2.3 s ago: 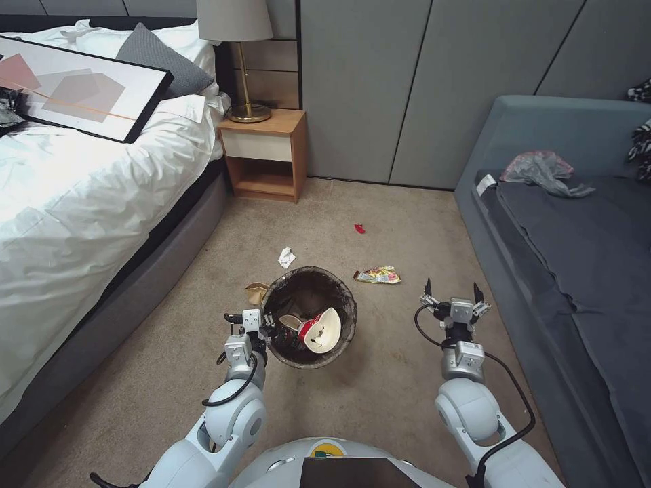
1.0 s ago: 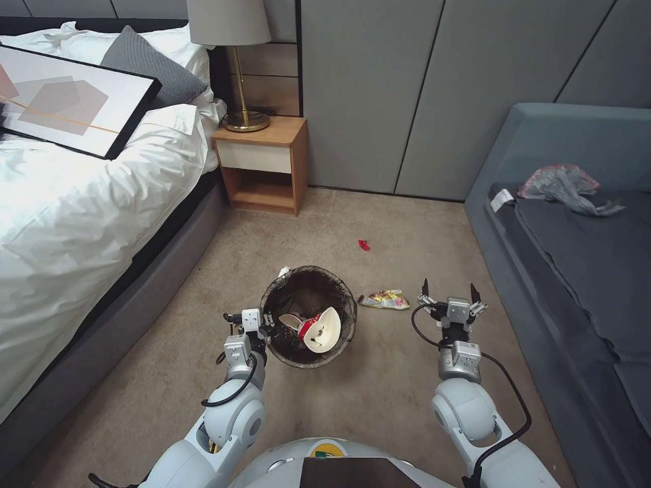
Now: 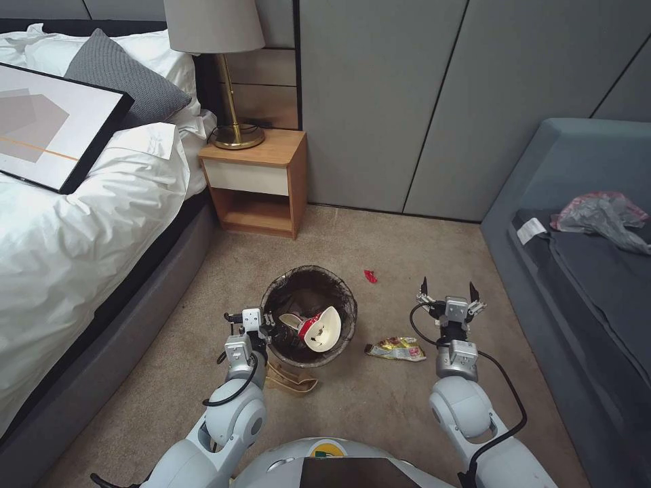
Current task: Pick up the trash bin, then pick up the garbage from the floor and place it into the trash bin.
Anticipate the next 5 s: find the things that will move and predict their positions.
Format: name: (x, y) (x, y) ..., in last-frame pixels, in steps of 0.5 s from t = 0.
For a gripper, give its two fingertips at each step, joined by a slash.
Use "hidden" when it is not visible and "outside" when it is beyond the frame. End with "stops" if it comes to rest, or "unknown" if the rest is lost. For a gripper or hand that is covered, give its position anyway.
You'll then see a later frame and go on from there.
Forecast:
robot's right gripper: (471, 283)/(427, 277) (471, 282)/(427, 276) (474, 281)/(429, 276) (478, 273)/(433, 270) (451, 267)/(413, 270) (446, 276)/(415, 291) (439, 281)/(413, 302) (423, 297)/(401, 318) (416, 306)/(397, 329) (407, 315)/(390, 339) (405, 326)/(389, 348)

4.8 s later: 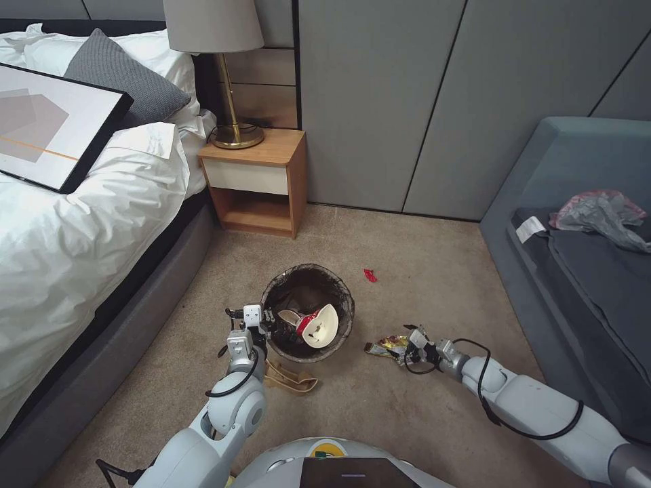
round trash bin with black liner: (307, 312) (307, 312) (306, 311) (306, 311) (306, 311) (306, 310) (306, 311) (310, 316) (315, 321) stops
colorful snack wrapper: (397, 349) (396, 349) (395, 349) (394, 349) (392, 349) (391, 348) (390, 346) (390, 288) (391, 230) (363, 228) (337, 274)
robot's right gripper: (404, 323)/(387, 346) (402, 326)/(386, 349) (398, 330)/(381, 353) (397, 336)/(381, 360) (392, 338)/(381, 355) (387, 341)/(382, 348) (383, 339)/(383, 340) (386, 285)/(386, 285) (394, 210)/(394, 210) (370, 195)/(370, 195) (335, 258)/(335, 258)

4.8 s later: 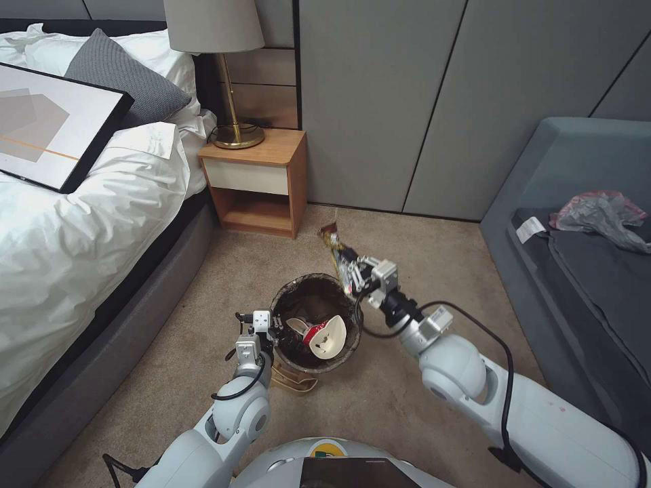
colorful snack wrapper: (340, 258) (333, 298) (321, 304) (309, 310) (304, 311) (303, 308) (300, 305) stops
small red wrapper: hidden (370, 276) (370, 276) (370, 276) (370, 276) (370, 276) (370, 276) (370, 276) (373, 288) (377, 309) (380, 330)
robot's right gripper: (342, 234)/(342, 235) (329, 286)/(329, 286) (323, 292)/(318, 297) (327, 284)/(306, 306) (336, 277)/(305, 309) (348, 257)/(314, 284) (429, 225)/(386, 231) (471, 254)/(427, 253) (469, 270)/(425, 268) (465, 268)/(422, 266) (464, 265)/(421, 263)

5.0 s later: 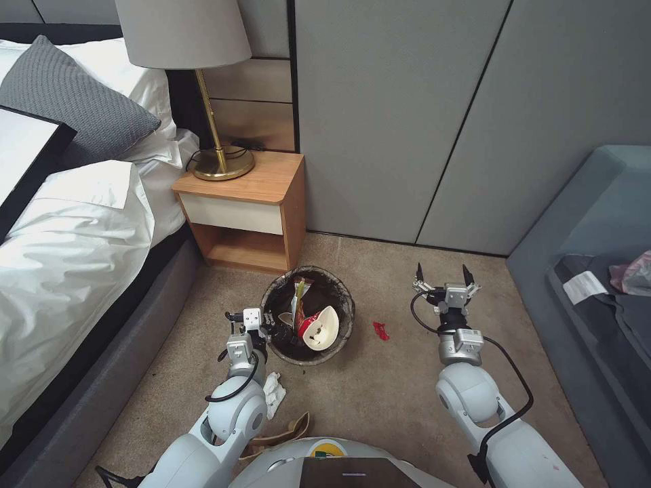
robot's right gripper: (464, 265)/(421, 263) (464, 264)/(421, 262) (448, 266)/(408, 268) (414, 295)/(386, 304) (403, 307)/(377, 319) (401, 315)/(376, 327) (395, 319)/(371, 330) (386, 321)/(361, 332) (389, 323)/(365, 333) (385, 323)/(368, 330) (379, 328)/(374, 330)

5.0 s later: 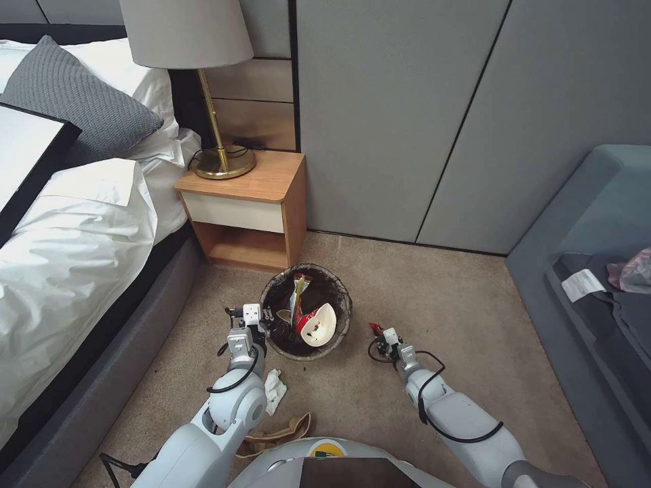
small red wrapper: (376, 329) (381, 327) (393, 266) (374, 235) (351, 228) (326, 259) (314, 281) (312, 290) (304, 304) (297, 317) (290, 327)
robot's right gripper: (379, 328)/(374, 330) (382, 326)/(381, 326) (393, 264)/(393, 264) (390, 212)/(390, 212) (350, 224)/(350, 224) (321, 265)/(321, 265) (312, 281)/(312, 281) (317, 282)/(304, 294) (329, 275)/(299, 300) (359, 243)/(322, 260) (452, 228)/(407, 231)

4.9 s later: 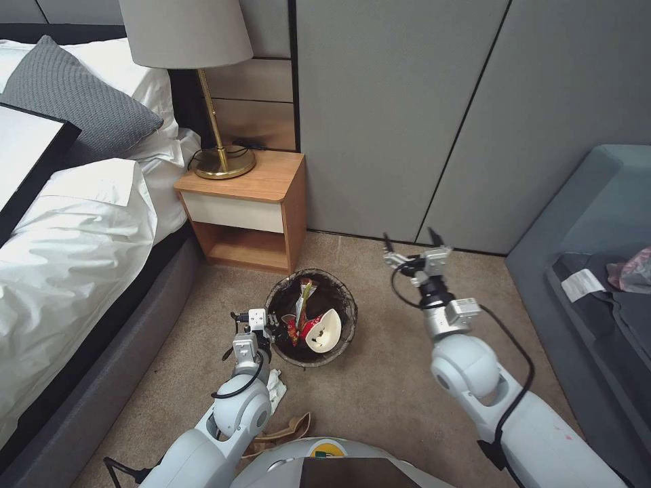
robot's right gripper: (433, 227)/(390, 232) (486, 263)/(437, 259) (488, 284)/(440, 276) (470, 284)/(424, 278) (464, 280)/(419, 275) stops

